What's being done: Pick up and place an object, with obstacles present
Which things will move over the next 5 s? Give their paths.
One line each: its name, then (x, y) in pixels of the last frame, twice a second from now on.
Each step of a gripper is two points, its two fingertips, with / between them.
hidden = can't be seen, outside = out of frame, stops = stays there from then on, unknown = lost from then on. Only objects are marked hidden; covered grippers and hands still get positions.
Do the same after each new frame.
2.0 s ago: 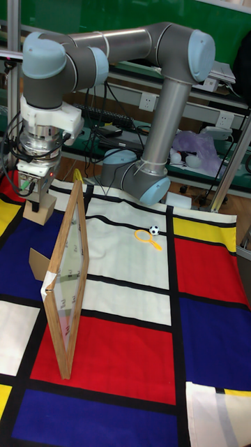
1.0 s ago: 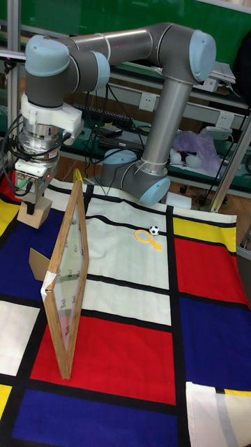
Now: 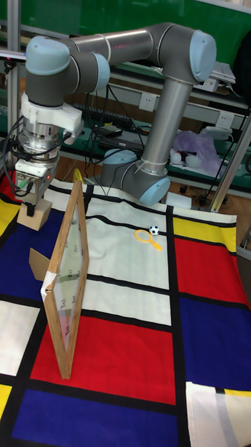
wooden cube: (35, 214) (35, 214) (35, 213) (36, 208) (37, 203) (38, 195) (38, 190) (37, 187) stops
robot gripper: (30, 216)/(40, 205) (30, 216)/(40, 206) (31, 214)/(40, 204) (32, 210)/(42, 200) (33, 204)/(43, 195) (33, 195)/(44, 187) (33, 191)/(44, 182) (33, 187)/(44, 179) (33, 186)/(44, 178) stops

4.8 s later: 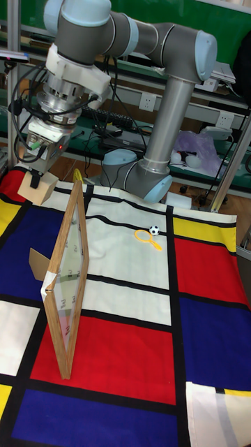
wooden cube: (38, 187) (40, 183) (42, 180) (45, 176) (50, 172) (56, 169) (65, 169) (73, 169) (75, 169) (77, 170) (80, 169)
robot gripper: (34, 187)/(44, 179) (36, 184)/(47, 176) (38, 180)/(49, 173) (41, 176)/(51, 169) (46, 171)/(56, 165) (52, 168)/(62, 162) (61, 168)/(71, 163) (70, 169)/(80, 163) (71, 169)/(82, 163) (73, 169)/(84, 164) (75, 169)/(87, 163)

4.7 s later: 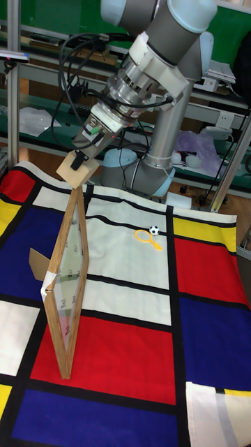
wooden cube: (78, 170) (81, 169) (85, 168) (88, 168) (92, 169) (100, 171) (108, 174) (114, 178) (123, 179) (133, 177) (143, 176)
robot gripper: (74, 169)/(84, 164) (76, 168)/(89, 163) (79, 168)/(93, 162) (82, 168)/(97, 162) (85, 169)/(102, 162) (92, 171)/(111, 163) (99, 175)/(118, 166) (105, 180)/(125, 170) (113, 181)/(133, 170) (123, 181)/(143, 167) (133, 180)/(152, 164)

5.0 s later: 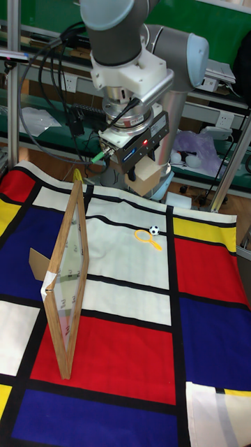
wooden cube: (143, 176) (140, 176) (137, 176) (134, 176) (131, 176) (139, 182) (147, 188) (151, 198) (154, 211) (156, 224) (155, 225)
robot gripper: (133, 180)/(152, 164) (130, 180)/(149, 164) (127, 181)/(147, 164) (124, 181)/(144, 164) (120, 181)/(141, 165) (128, 186)/(149, 171) (136, 192)/(158, 177) (141, 202)/(162, 188) (144, 215)/(164, 201) (146, 228)/(166, 215) (145, 229)/(165, 216)

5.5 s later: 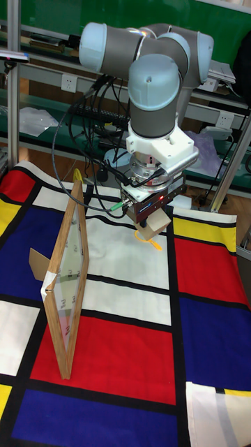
wooden cube: (153, 223) (155, 229) (158, 239) (165, 253) (164, 262) (162, 269) (160, 277) (164, 288) (167, 298) (167, 303) (164, 307)
robot gripper: (143, 227)/(164, 214) (145, 232)/(165, 220) (149, 241)/(169, 229) (156, 256)/(177, 244) (155, 265)/(176, 253) (152, 272)/(173, 261) (151, 280)/(172, 268) (155, 289)/(176, 279) (158, 299)/(180, 290) (158, 303)/(180, 294) (156, 305)/(178, 297)

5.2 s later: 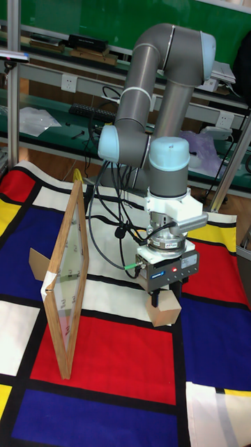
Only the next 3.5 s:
robot gripper: (155, 306)/(178, 298) (152, 297)/(179, 290) (150, 288)/(181, 282) (147, 278)/(183, 273) (147, 270)/(173, 268) (146, 262)/(163, 262) (139, 259)/(149, 259) (127, 257)/(133, 258)

